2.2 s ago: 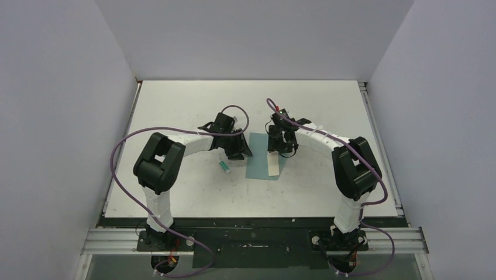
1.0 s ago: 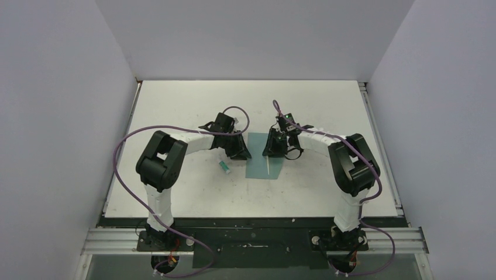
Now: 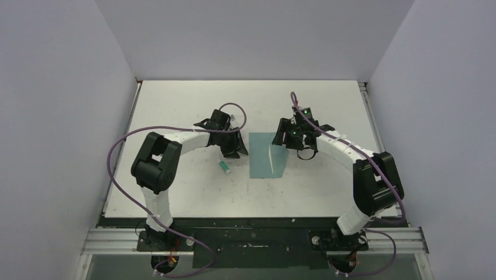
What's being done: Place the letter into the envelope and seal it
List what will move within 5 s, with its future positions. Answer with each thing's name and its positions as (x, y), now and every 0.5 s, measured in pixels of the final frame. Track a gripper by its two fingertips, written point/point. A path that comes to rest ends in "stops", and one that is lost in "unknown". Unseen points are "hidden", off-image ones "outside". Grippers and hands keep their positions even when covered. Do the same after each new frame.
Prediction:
green and white glue stick: (225, 166) (225, 166) (225, 166) (225, 166) hidden hidden (229, 160) (241, 128) (236, 117) (237, 120) (238, 126)
robot's left gripper: (240, 157)/(247, 154) (247, 163)/(252, 160) (249, 163)/(253, 161) (230, 139)/(238, 136) (164, 136)/(185, 124) (150, 151)/(170, 136) (152, 154)/(171, 138) (206, 144)/(222, 137) (234, 123)/(242, 121) (240, 125)/(242, 125) (237, 134)/(240, 136)
robot's right gripper: (273, 143)/(286, 146) (263, 156)/(274, 159) (259, 155)/(268, 158) (252, 150)/(266, 148) (215, 169)/(231, 158) (216, 164)/(226, 157) (222, 159)/(226, 157) (240, 123)/(244, 124) (232, 109)/(235, 110) (234, 111)/(241, 114) (240, 118)/(250, 120)

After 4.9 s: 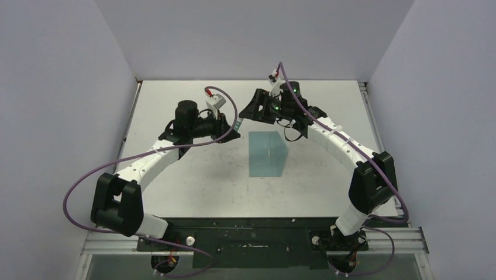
green and white glue stick: (238, 125) (239, 129) (239, 130) (241, 132) (239, 133) (236, 124) (234, 120) (234, 119) (235, 110) (240, 105) (245, 101)
robot's left gripper: (237, 132)/(240, 134) (238, 135)/(240, 137) (238, 136)/(240, 139) (241, 134)/(243, 137) (236, 142)/(238, 145) (235, 129)/(237, 131) (233, 126)/(236, 127) (233, 125)/(236, 127) (236, 118)/(238, 118) (244, 110)/(245, 110) (249, 110)/(250, 110)
robot's right gripper: (240, 116)/(251, 118) (238, 120)/(245, 122) (238, 123)/(242, 124) (246, 121)/(249, 122) (282, 99)/(285, 100) (315, 149)/(320, 150) (314, 150)/(321, 151) (311, 152)/(321, 154) (290, 121)/(308, 126) (244, 115)/(259, 116) (241, 111)/(252, 112)

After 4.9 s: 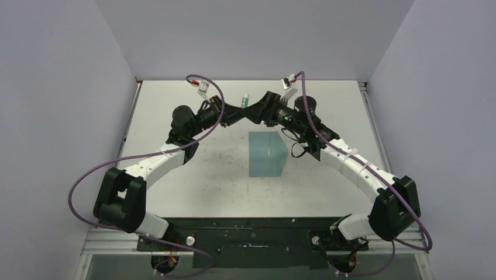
green and white glue stick: (245, 101) (245, 101) (244, 103) (243, 105) (246, 113) (235, 129) (234, 137) (233, 138) (232, 133) (232, 129) (231, 124)
robot's left gripper: (249, 110)/(250, 110) (249, 110)/(250, 110) (249, 111)/(250, 111) (245, 114)/(248, 114) (222, 117)/(228, 119) (224, 120)/(231, 115) (226, 136)/(232, 130) (229, 134)/(231, 132) (228, 127)/(230, 125) (227, 124)/(229, 122) (227, 121)/(228, 119)
robot's right gripper: (241, 111)/(253, 112) (240, 105)/(252, 106) (242, 104)/(245, 104) (240, 106)/(243, 106) (244, 112)/(246, 111) (232, 129)/(234, 126) (230, 136)/(233, 133) (228, 139)/(231, 135) (234, 138)/(246, 127) (235, 134)/(240, 130) (233, 132)/(235, 129)

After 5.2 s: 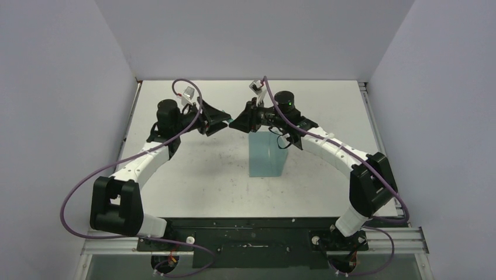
green and white glue stick: (229, 121) (225, 108) (225, 107) (224, 100) (220, 95) (217, 97) (218, 101) (219, 104) (218, 104) (218, 102) (217, 98)
robot's left gripper: (227, 123)/(230, 116) (228, 113)/(229, 111) (229, 109)/(229, 109) (230, 97)/(230, 96) (219, 88)/(220, 88) (221, 95)/(222, 94) (222, 100)/(223, 99) (223, 104)/(224, 103) (223, 104)/(224, 103) (222, 98)/(222, 99) (223, 93)/(224, 95)
robot's right gripper: (229, 125)/(232, 123) (228, 120)/(230, 118) (228, 119)/(230, 118) (232, 105)/(231, 107) (237, 94)/(231, 105) (218, 118)/(232, 102) (222, 120)/(235, 104) (223, 116)/(234, 103) (223, 114)/(226, 111) (225, 109)/(225, 108) (230, 99)/(220, 107)

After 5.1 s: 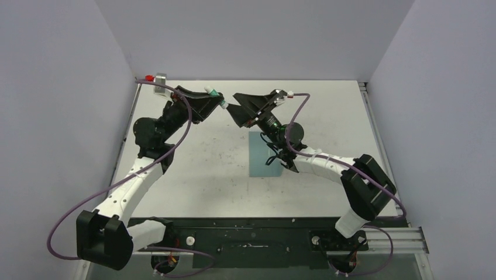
green and white glue stick: (217, 97) (215, 97) (217, 98) (216, 96) (215, 93) (215, 94) (217, 96) (218, 96) (222, 94) (227, 99) (230, 105)
robot's right gripper: (235, 94)/(226, 103) (217, 117)/(229, 102) (220, 112)/(227, 103) (222, 104)/(226, 100) (225, 100)/(224, 101) (225, 102)/(239, 90) (221, 109)/(233, 94) (219, 105)/(226, 96) (227, 96)/(232, 90) (239, 101)/(243, 95) (235, 110)/(237, 103)

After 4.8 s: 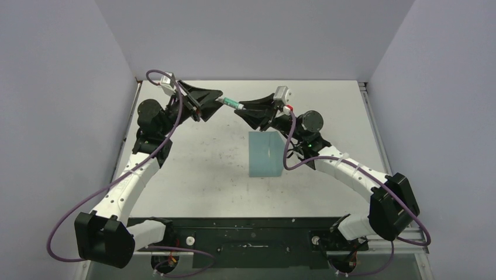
robot's left gripper: (222, 101)/(221, 91) (223, 101)/(222, 98) (227, 108)/(227, 104) (228, 107)/(227, 104) (227, 105)/(225, 101) (227, 105)/(226, 102) (227, 105)/(226, 102) (227, 107)/(226, 103) (227, 107)/(226, 104) (227, 125)/(227, 109) (256, 154)/(257, 152)
robot's right gripper: (236, 108)/(239, 102) (232, 111)/(235, 105) (225, 117)/(233, 97) (221, 115)/(228, 99) (222, 115)/(228, 103) (222, 114)/(228, 102) (224, 111)/(228, 103) (223, 111)/(229, 101) (224, 111)/(226, 105) (246, 100)/(251, 98) (268, 138)/(273, 137)

